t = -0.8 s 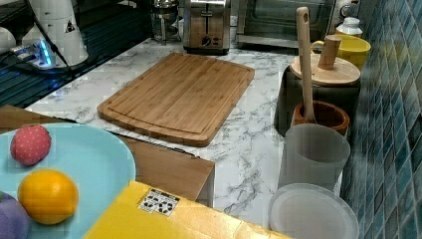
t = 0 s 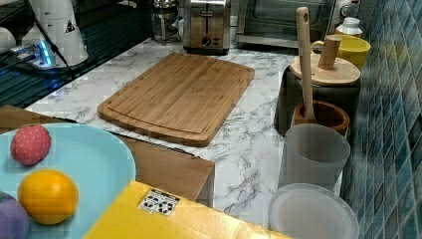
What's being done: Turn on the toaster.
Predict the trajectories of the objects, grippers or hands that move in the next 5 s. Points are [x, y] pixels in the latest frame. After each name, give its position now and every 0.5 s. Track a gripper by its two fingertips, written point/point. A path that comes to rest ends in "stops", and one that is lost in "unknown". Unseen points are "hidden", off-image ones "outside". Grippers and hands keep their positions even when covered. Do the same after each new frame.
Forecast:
toaster lever: [206, 15] [206, 15] [206, 15] [206, 15] [206, 15] [206, 15] [206, 18] [206, 21] [206, 26] [206, 32] [206, 33]
black robot gripper: outside outside outside outside outside outside outside [204, 20]/[209, 20] [204, 24]/[209, 24] [204, 30]/[209, 30] [204, 31]/[209, 31]

